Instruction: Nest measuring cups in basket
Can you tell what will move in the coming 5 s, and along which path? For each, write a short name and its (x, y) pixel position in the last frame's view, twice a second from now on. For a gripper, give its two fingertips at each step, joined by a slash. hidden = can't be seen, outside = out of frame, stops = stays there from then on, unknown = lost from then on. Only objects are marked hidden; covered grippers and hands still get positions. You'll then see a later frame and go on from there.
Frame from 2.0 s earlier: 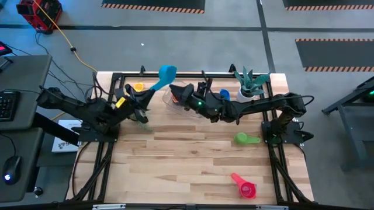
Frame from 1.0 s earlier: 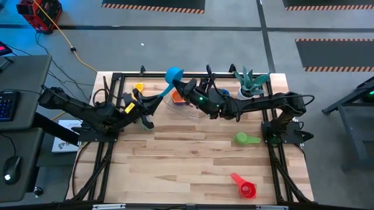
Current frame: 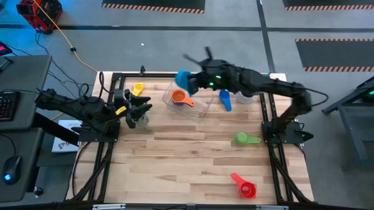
light blue measuring cup: (184, 81) (182, 87) (180, 93) (182, 96) stops
robot's left gripper: (151, 99)/(152, 105) (150, 99)/(150, 104) (150, 99)/(150, 104) (150, 98)/(149, 104) (150, 98)/(149, 103) (149, 97)/(149, 103) (149, 97)/(149, 103) (149, 96)/(148, 102) (148, 95)/(148, 101) stops
robot's right gripper: (188, 76)/(188, 76) (179, 83)/(179, 83) (179, 90)/(179, 90) (184, 90)/(184, 90) (183, 93)/(183, 93) (181, 93)/(181, 93) (179, 92)/(183, 90) (182, 101)/(182, 101) (182, 105)/(182, 105) (182, 108)/(182, 108) (185, 105)/(185, 105)

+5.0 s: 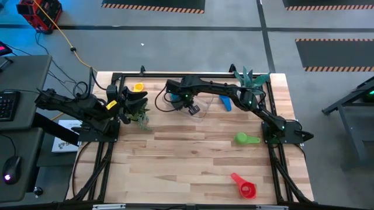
robot's left gripper: (147, 93)/(147, 98) (147, 93)/(147, 99) (147, 94)/(147, 100) (149, 99)/(148, 107) (148, 96)/(149, 103) (148, 95)/(149, 102) (148, 95)/(148, 102) (148, 95)/(148, 102) (148, 95)/(148, 101) (145, 92)/(144, 98) (139, 89)/(135, 95)
robot's right gripper: (185, 105)/(185, 105) (187, 102)/(187, 102) (204, 121)/(204, 121) (226, 145)/(226, 145) (235, 155)/(235, 155) (235, 155)/(235, 155) (233, 155)/(233, 155) (232, 156)/(232, 156) (210, 141)/(210, 139) (186, 104)/(189, 99) (171, 98)/(175, 95)

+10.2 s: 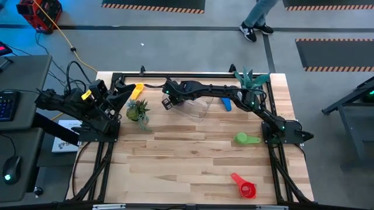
light blue measuring cup: hidden hidden hidden hidden (180, 92) (175, 94) (170, 95) hidden hidden hidden (201, 133)
robot's right gripper: (173, 99)/(174, 98) (174, 98)/(174, 98) (173, 98)/(173, 98) (174, 93)/(174, 93) (173, 89)/(173, 89) (172, 83)/(172, 83) (167, 83)/(167, 83) (174, 132)/(174, 132) (195, 137)/(195, 137) (190, 142)/(190, 142) (225, 153)/(226, 152)

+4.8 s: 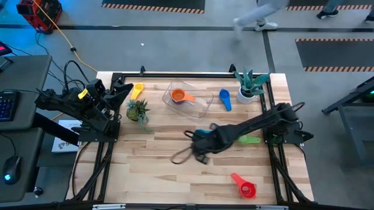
red measuring cup: (245, 187) (245, 187) (245, 187) (245, 187) (238, 180) (216, 148) (196, 113) (189, 104) (185, 99) (185, 99) (183, 97)
robot's left gripper: (133, 85)/(128, 91) (133, 85)/(128, 91) (132, 84)/(128, 90) (132, 84)/(128, 90) (132, 83)/(128, 90) (128, 83)/(122, 90) (131, 85)/(126, 92) (155, 96)/(156, 101) (170, 110)/(174, 114) (174, 108)/(177, 112) (177, 108)/(177, 108)
robot's right gripper: (203, 145)/(203, 145) (243, 179)/(249, 177) (252, 190)/(258, 187) (250, 192)/(257, 189) (249, 187)/(249, 187) (219, 140)/(219, 139) (192, 97)/(192, 97) (184, 92)/(184, 92) (184, 89)/(184, 89) stops

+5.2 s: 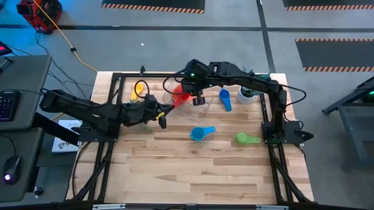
red measuring cup: (181, 95) (167, 79) (163, 79) (161, 79) (161, 82) (180, 78) (183, 89) (182, 93) stops
robot's left gripper: (174, 106)/(174, 106) (162, 95)/(162, 95) (158, 94)/(158, 94) (158, 96)/(158, 96) (158, 96)/(159, 97) (147, 92)/(150, 98) stops
robot's right gripper: (187, 90)/(186, 85) (181, 88)/(183, 82) (163, 88)/(165, 88) (163, 82)/(164, 83) (163, 82)/(164, 82) (185, 73)/(185, 73) (185, 84)/(185, 84) (183, 89)/(183, 89) (183, 89)/(183, 88) (183, 90)/(184, 87) (192, 89)/(192, 89)

